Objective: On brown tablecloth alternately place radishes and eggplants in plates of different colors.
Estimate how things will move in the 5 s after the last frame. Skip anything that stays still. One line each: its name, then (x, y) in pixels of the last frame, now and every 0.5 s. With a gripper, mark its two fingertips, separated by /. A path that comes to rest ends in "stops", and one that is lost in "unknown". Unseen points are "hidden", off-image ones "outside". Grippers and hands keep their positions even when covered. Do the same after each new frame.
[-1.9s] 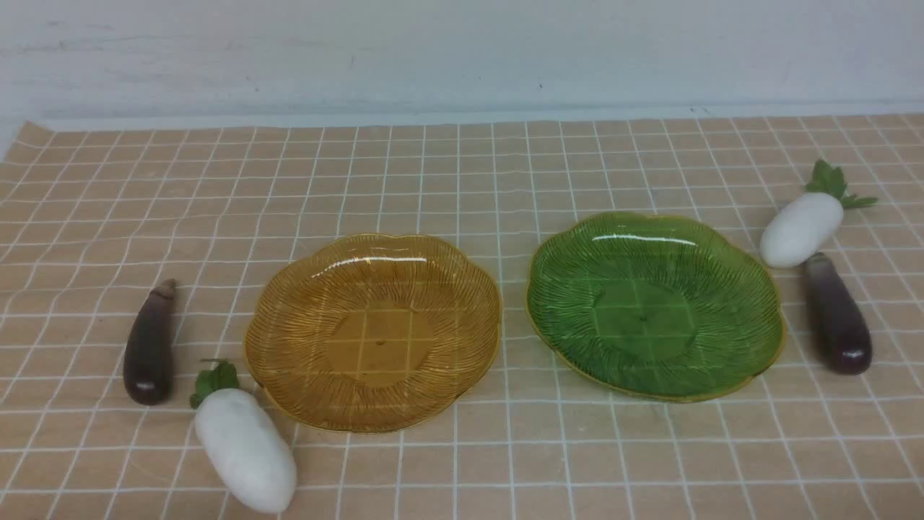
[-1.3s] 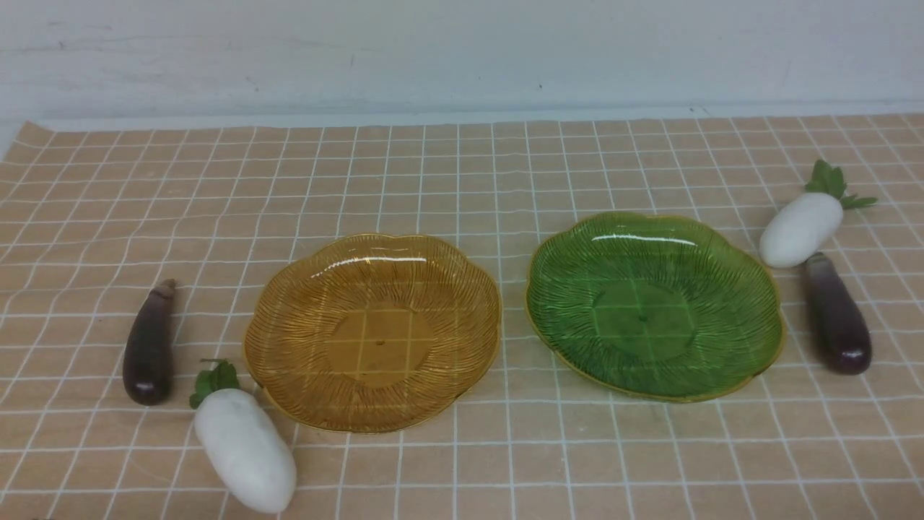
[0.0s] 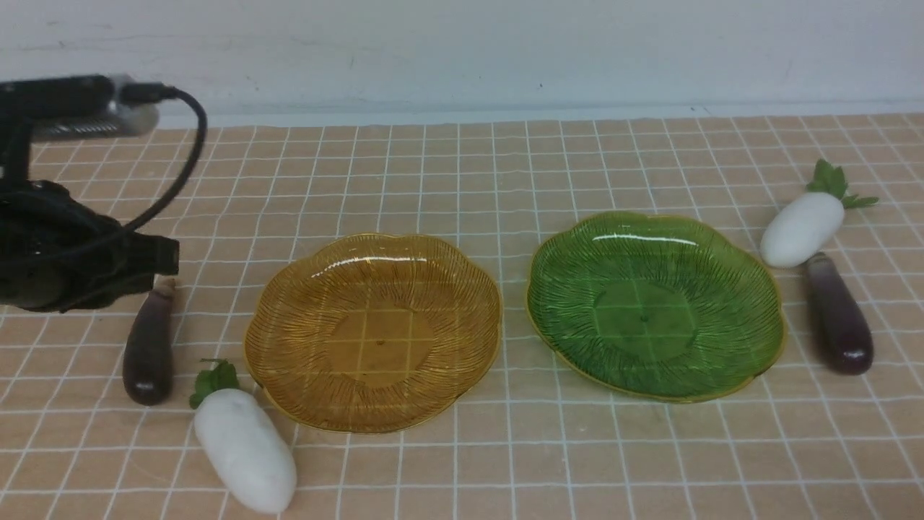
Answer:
dark purple eggplant: (150, 347) (150, 347) (169, 340) (262, 304) (355, 269) (336, 299) (348, 327) (379, 340) (371, 338) (362, 337) (358, 335)
purple eggplant: (839, 316) (839, 316) (839, 316) (839, 316) (839, 316) (839, 316) (845, 317) (783, 320) (606, 323) (430, 326) (429, 337)
robot's left gripper: (106, 307)/(106, 307) (132, 333)/(176, 326) (174, 257)/(202, 251) (360, 304)/(393, 307) (317, 261)/(325, 263) (205, 288)/(205, 288) (203, 421)/(203, 421) (200, 424)/(201, 424) (145, 410)/(147, 409) (150, 419)/(198, 405) (195, 452)/(265, 413)
robot's right gripper: outside outside outside outside (844, 292)/(891, 301) (823, 342)/(867, 348) (520, 258)/(560, 259) (409, 321)/(446, 320) (425, 302)/(485, 288) (509, 84)/(538, 77) (525, 134)/(550, 128)

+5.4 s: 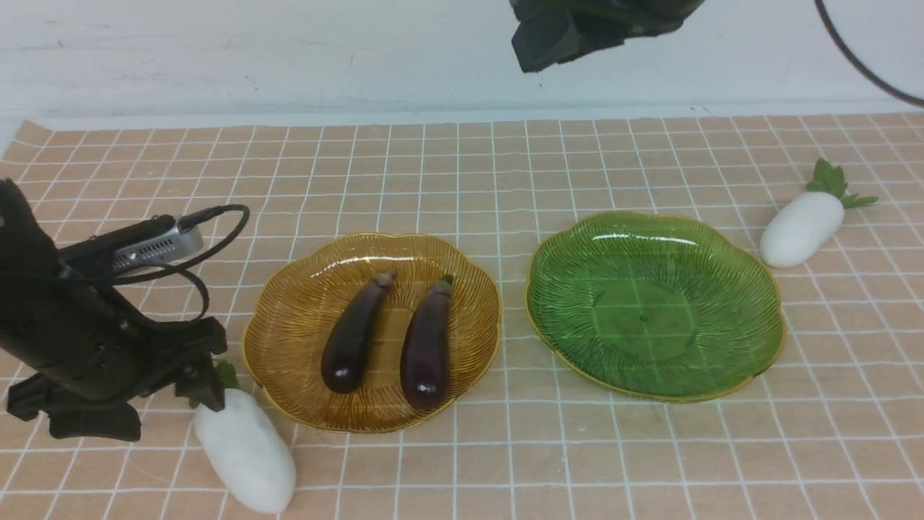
dark purple eggplant: (355, 334) (347, 326) (340, 318) stops
purple eggplant: (427, 345) (418, 343) (409, 341) (400, 341) (424, 350) stops
white radish with green leaves: (243, 442) (209, 430) (175, 418) (183, 344) (547, 199) (606, 286) (607, 287) (607, 287) (597, 282) stops
white radish with green leaves: (808, 222) (808, 222) (808, 222) (808, 222) (808, 222) (808, 222) (808, 224) (807, 226) (826, 169) (752, 262) (702, 318)
robot's left gripper: (209, 454)/(271, 418) (139, 406)/(189, 394) (429, 178)/(475, 180) (607, 225)/(651, 230) (585, 264)/(646, 276) (551, 199)/(554, 200) (553, 189)/(553, 189) (512, 73)/(512, 73) (443, 32)/(443, 32) (354, 54)/(354, 54) (258, 96)/(258, 96)
robot's right gripper: (529, 162)/(553, 155) (586, 139)/(610, 129) (820, 59)/(849, 56) (886, 52)/(915, 51) (840, 144)/(881, 154) (774, 200)/(837, 227) (773, 238)/(820, 256) (766, 154)/(823, 166) (684, 283)/(740, 288) (672, 264)/(743, 268) (886, 100)/(893, 100)

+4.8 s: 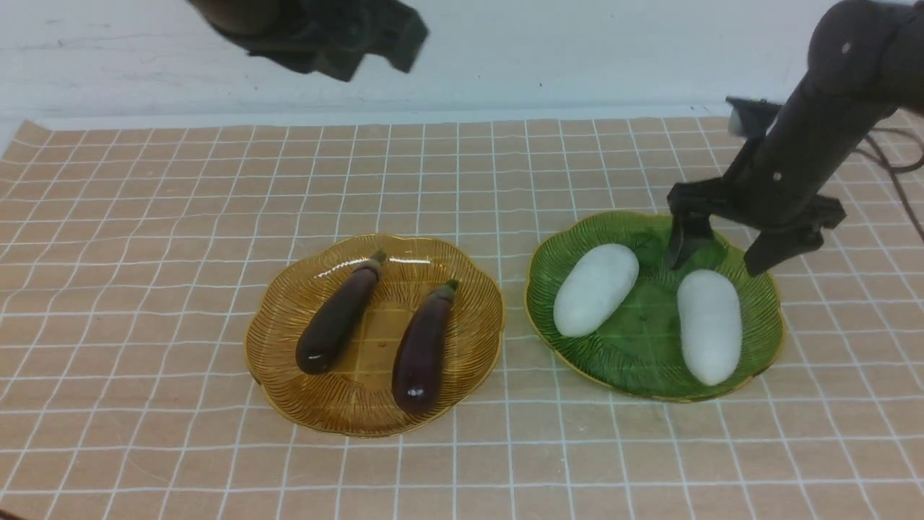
robot's left gripper: (297, 60)/(297, 60) (278, 120)/(278, 120) (315, 151)/(315, 151) (198, 188)/(198, 188) (27, 231)/(27, 231) (30, 234)/(30, 234) (23, 482)/(23, 482) outside stops
robot's right gripper: (755, 158)/(791, 160) outside outside outside outside outside outside outside outside outside outside

